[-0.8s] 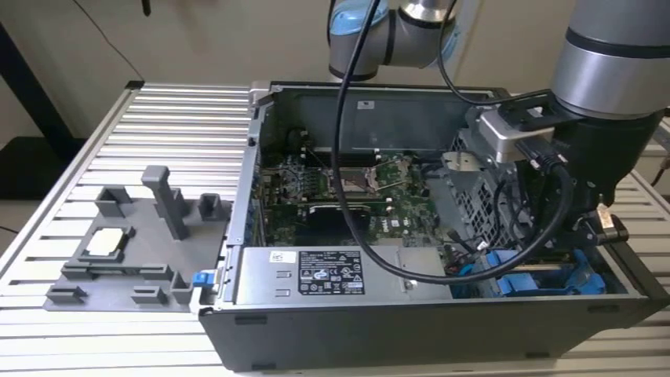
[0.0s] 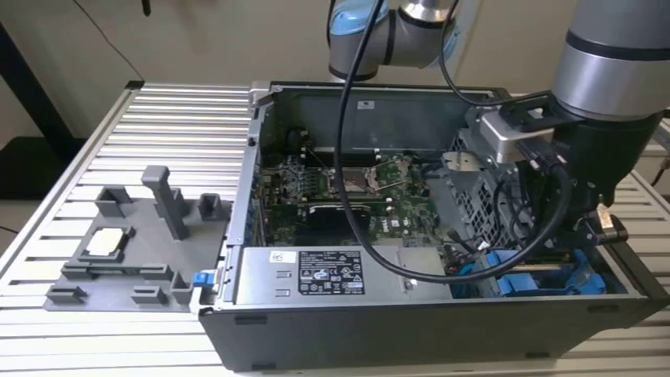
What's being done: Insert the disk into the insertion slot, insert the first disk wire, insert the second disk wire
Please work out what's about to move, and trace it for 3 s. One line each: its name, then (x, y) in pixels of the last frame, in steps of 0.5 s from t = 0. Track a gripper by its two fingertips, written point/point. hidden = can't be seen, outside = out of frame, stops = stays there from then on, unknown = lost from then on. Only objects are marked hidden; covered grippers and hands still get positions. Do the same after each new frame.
gripper: (541, 245)/(544, 249) (541, 247)/(544, 251) (539, 250)/(542, 254) (539, 249)/(542, 253) (538, 249)/(541, 254) (542, 239)/(549, 249) (552, 227)/(560, 237)

